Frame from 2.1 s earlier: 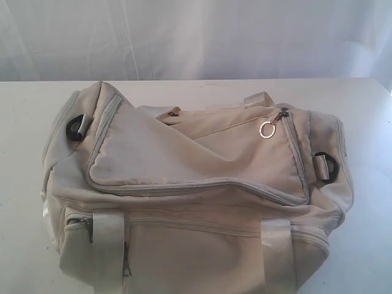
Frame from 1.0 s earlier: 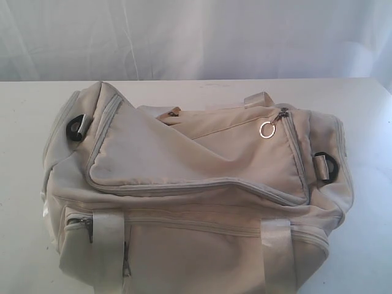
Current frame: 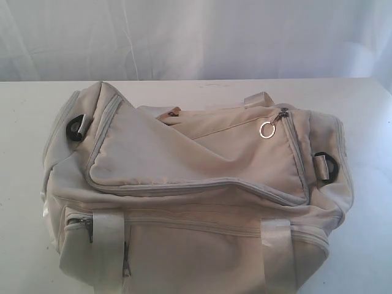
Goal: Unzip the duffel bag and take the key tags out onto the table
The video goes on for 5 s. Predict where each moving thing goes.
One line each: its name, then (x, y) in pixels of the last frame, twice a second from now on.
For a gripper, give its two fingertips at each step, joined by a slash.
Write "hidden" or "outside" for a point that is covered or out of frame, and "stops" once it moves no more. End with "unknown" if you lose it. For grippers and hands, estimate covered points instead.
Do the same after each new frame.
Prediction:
robot's left gripper: outside outside outside outside (77, 133)/(79, 134) (230, 115)/(232, 115) (238, 105)/(257, 119) (237, 120)/(251, 130) (242, 119)/(245, 122) (242, 113)/(245, 117) (242, 112)/(245, 116)
robot's right gripper: outside outside outside outside outside outside outside outside (386, 183)/(386, 183) (285, 127)/(285, 127) (261, 138)/(283, 141)

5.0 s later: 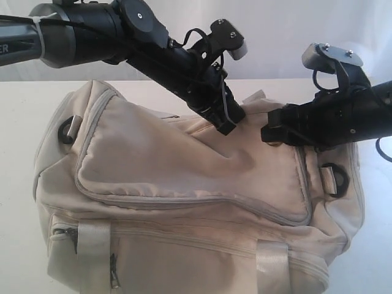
robot's left gripper: (242, 112)/(245, 116) (242, 114)/(245, 117) (242, 115)/(245, 118) (242, 115)/(245, 119) (242, 115)/(245, 119) (242, 108)/(246, 111) (243, 106)/(247, 109) (244, 106)/(249, 109) (242, 89)/(247, 92) (223, 84)/(228, 85) (224, 90)/(228, 92)
robot's right gripper: (261, 138)/(283, 141) (260, 146)/(283, 149) (258, 161)/(271, 163) (267, 174)/(269, 174) (281, 163)/(282, 163) (300, 161)/(301, 161) (307, 172)/(308, 172) (312, 164)/(313, 164) (304, 178)/(305, 178) (311, 180)/(312, 180) (320, 216)/(320, 216)

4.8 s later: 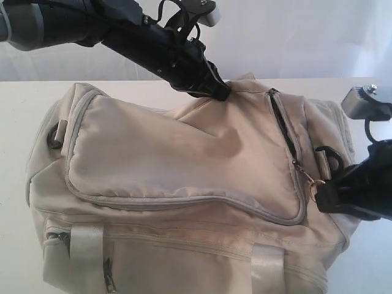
robot's left gripper: (224, 90)/(228, 91) (219, 92)/(223, 93) (205, 92)/(209, 94) (205, 104)/(209, 106) (192, 91)/(207, 97) (177, 123)/(193, 134) (252, 237)/(265, 284) (281, 217)/(307, 261) (285, 198)/(310, 238) (284, 208)/(305, 242) (295, 200)/(297, 204)
robot's right gripper: (319, 204)/(320, 204) (323, 228)/(324, 228) (321, 237)/(322, 237) (314, 259)/(315, 259) (314, 242)/(315, 242) (307, 183)/(338, 175) (287, 163)/(317, 160) (276, 172)/(304, 171) (274, 175)/(302, 175) stops

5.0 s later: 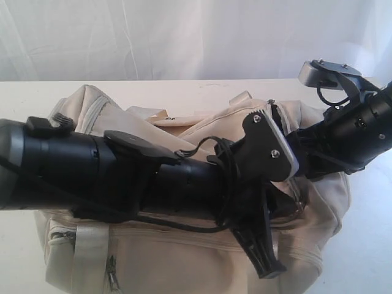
robot's left gripper: (295, 204)/(298, 208) (288, 189)/(291, 193) (291, 195)/(294, 199) (272, 221)/(275, 225) (273, 238)/(276, 243) (227, 222)/(230, 226) (178, 212)/(181, 215) (158, 194)/(161, 196) (121, 208)/(123, 209) (43, 206)/(46, 208) (5, 183)/(8, 185)
robot's right gripper: (274, 174)/(301, 174) (278, 172)/(297, 171) (287, 168)/(289, 168) (286, 167)/(287, 167) (293, 160)/(294, 160) (298, 156)/(299, 156) (299, 156)/(300, 156) (299, 157)/(301, 157) (299, 158)/(301, 157) (299, 158)/(301, 157) (286, 147)/(317, 142)

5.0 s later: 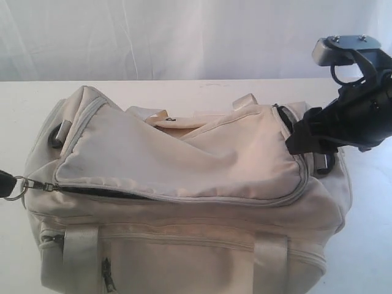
robot's left gripper: (4, 183)/(7, 185) (14, 182)/(17, 183) (14, 183)/(17, 185) (16, 174)/(19, 176) (37, 145)/(40, 147) (53, 118)/(56, 119) (73, 85)/(75, 86) (88, 82)/(90, 83) (67, 65)/(98, 77) (22, 91)/(24, 92) (32, 241)/(33, 243)
robot's right gripper: (287, 150)/(315, 146) (245, 119)/(266, 107) (110, 224)/(123, 180) (100, 216)/(105, 195) (109, 216)/(109, 214) (112, 219)/(113, 217) (120, 227)/(121, 225) (123, 232)/(123, 230) (120, 237)/(123, 228) (147, 234)/(170, 184) (159, 214)/(161, 207)

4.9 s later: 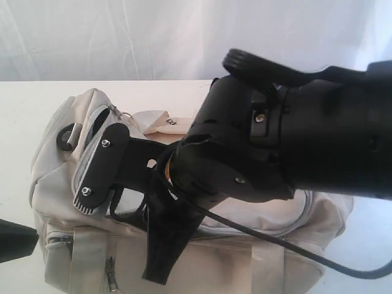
beige duffel bag: (188, 194) (188, 193) (187, 186) (188, 188) (188, 189) stops
robot's left gripper: (30, 243)/(32, 245) (55, 219)/(56, 221) (116, 129)/(117, 130) (141, 101)/(143, 101) (144, 99)/(146, 99) (141, 108)/(142, 109) (137, 94)/(139, 94) (47, 89)/(49, 90) outside outside (8, 251)/(10, 253)
robot's right gripper: (158, 225)/(165, 205) (151, 133)/(152, 132) (168, 53)/(168, 52) (168, 56)/(189, 25) (171, 110)/(175, 105) (222, 101)/(222, 101) (270, 77)/(270, 77) (288, 27)/(288, 27) (274, 103)/(274, 103) (202, 164)/(203, 164) (181, 172)/(184, 170)

